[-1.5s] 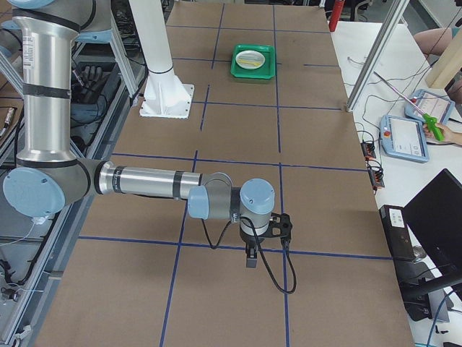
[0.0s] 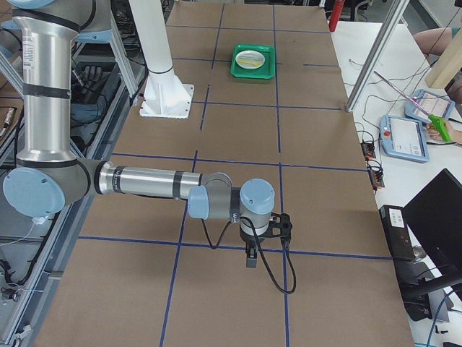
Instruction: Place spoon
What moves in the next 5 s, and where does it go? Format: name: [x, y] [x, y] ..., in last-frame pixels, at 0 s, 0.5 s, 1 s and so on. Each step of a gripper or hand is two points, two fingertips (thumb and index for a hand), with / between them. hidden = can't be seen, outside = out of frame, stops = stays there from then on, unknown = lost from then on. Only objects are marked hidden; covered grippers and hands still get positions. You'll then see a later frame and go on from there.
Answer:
right gripper: outside [258, 12]/[258, 9] [258, 31]/[258, 29] [257, 49]/[257, 47] [253, 60]/[253, 57] [250, 63]/[250, 61] [249, 64]/[249, 61] [249, 63]/[249, 61] [249, 62]/[249, 60] [248, 61]/[248, 59] [248, 66]/[248, 65]
hand on the right: [442, 121]/[426, 127] [445, 123]/[430, 128] [446, 121]/[430, 125] [448, 120]/[431, 124] stops

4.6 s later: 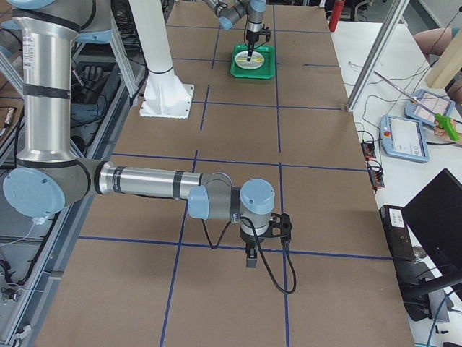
yellow plastic spoon: [250, 59] [250, 67] [250, 73] stops
right gripper: [248, 61]/[248, 59] [248, 68]/[248, 67] [250, 72]/[250, 70] [256, 65]/[256, 63] [264, 52]/[264, 50] [275, 26]/[275, 24] outside outside outside outside outside

